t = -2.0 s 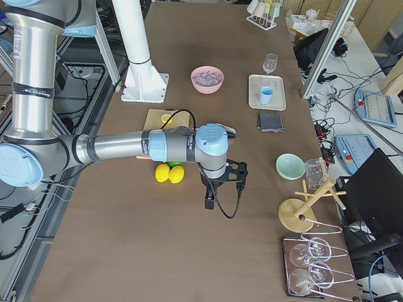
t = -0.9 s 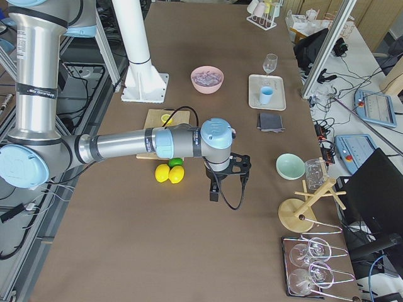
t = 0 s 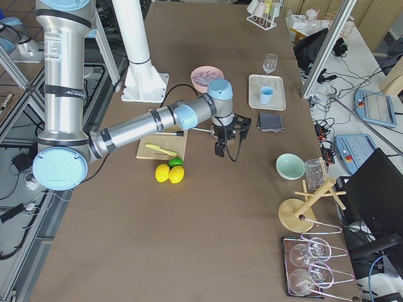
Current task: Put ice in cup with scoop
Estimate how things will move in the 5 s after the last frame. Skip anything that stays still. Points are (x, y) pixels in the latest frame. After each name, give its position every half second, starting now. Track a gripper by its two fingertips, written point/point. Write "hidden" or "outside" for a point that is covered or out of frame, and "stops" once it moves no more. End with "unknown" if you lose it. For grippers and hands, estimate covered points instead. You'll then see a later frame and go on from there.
metal scoop: (219, 131) (219, 131) (219, 131) (219, 131) (219, 131) (219, 132) (218, 130) (221, 113) (223, 95) (220, 91) (216, 87)
robot's left gripper: outside/(227, 0) outside/(228, 0) outside/(228, 3) (234, 6)/(228, 10) (237, 22)/(229, 27) (236, 35)/(225, 39) (231, 46)/(220, 48) (222, 56)/(210, 57) (218, 63)/(205, 63) (215, 66)/(203, 66) (217, 67)/(204, 67)
robot's right gripper: (229, 141)/(222, 157) (222, 116)/(217, 130) (208, 114)/(204, 126) (203, 120)/(200, 131) (202, 124)/(200, 134) (200, 129)/(199, 132) (197, 124)/(197, 127) (198, 112)/(199, 115) (207, 99)/(209, 100) (208, 95)/(211, 96) (205, 91)/(209, 92)

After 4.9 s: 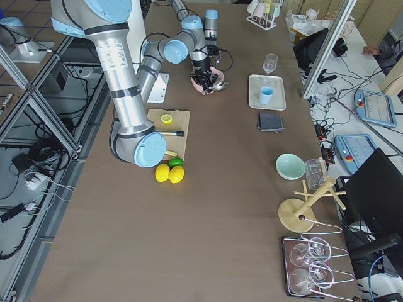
metal scoop: (217, 87) (215, 83) (213, 79) (212, 76) (211, 76) (210, 77) (209, 78) (209, 79) (208, 79) stops
robot's left gripper: (217, 67)/(204, 67) (217, 71)/(204, 71) (215, 74)/(202, 74) (215, 74)/(202, 74) stops
robot's right gripper: (205, 91)/(209, 92) (207, 89)/(211, 89) (209, 81)/(213, 81) (210, 74)/(214, 74) (209, 76)/(213, 76) (208, 80)/(212, 79) (208, 82)/(212, 81) (208, 84)/(212, 83) (207, 89)/(211, 88) (206, 92)/(210, 92) (205, 96)/(209, 96)

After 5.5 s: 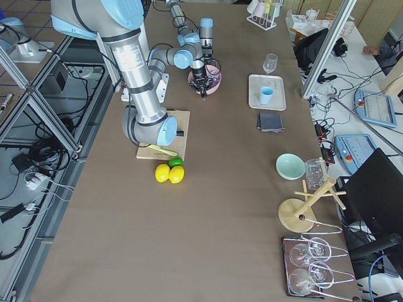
metal scoop: (205, 83) (210, 82) (215, 82) (223, 82) (237, 83) (250, 87) (259, 87) stops
robot's left gripper: (212, 76)/(199, 76) (212, 76)/(199, 75) (212, 76)/(199, 75) (212, 75)/(199, 75) (212, 75)/(199, 75) (211, 74)/(198, 73) (213, 64)/(200, 63) (222, 49)/(210, 51) (237, 25)/(227, 30) (239, 5)/(234, 10) outside/(232, 5)
robot's right gripper: (203, 97)/(206, 96) (203, 95)/(206, 95) (207, 93)/(211, 93) (213, 94)/(217, 95) (222, 95)/(224, 96) (235, 93)/(237, 95) (244, 90)/(246, 92) (245, 90)/(248, 92) (245, 87)/(247, 89) stops

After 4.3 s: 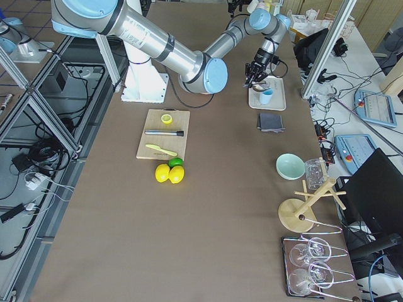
metal scoop: (259, 87) (257, 86) (256, 85) (255, 85) (255, 84) (252, 90) (248, 102) (238, 123) (231, 140) (226, 154) (222, 168)
robot's left gripper: (240, 12)/(233, 18) (235, 0)/(233, 6) outside/(231, 5) stops
robot's right gripper: (246, 86)/(248, 88) (246, 84)/(249, 85) (244, 83)/(247, 85) (243, 82)/(246, 84) (244, 83)/(246, 84) (241, 85)/(244, 86) (232, 101)/(235, 103) (216, 127)/(217, 130) (205, 145)/(205, 148) (203, 160)/(203, 163) (203, 163)/(203, 171)

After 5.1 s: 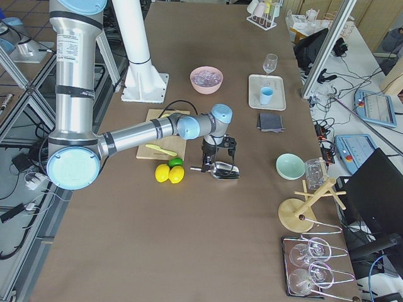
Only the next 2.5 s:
robot's left gripper: outside/(228, 4) outside/(224, 5) (226, 1)/(223, 7) (224, 2)/(222, 8) (223, 3)/(221, 9) (221, 4)/(219, 10)
robot's right gripper: (203, 161)/(203, 171) (204, 156)/(204, 171) (208, 168)/(209, 186) (202, 199)/(203, 221) (199, 209)/(198, 233) (199, 205)/(199, 229)

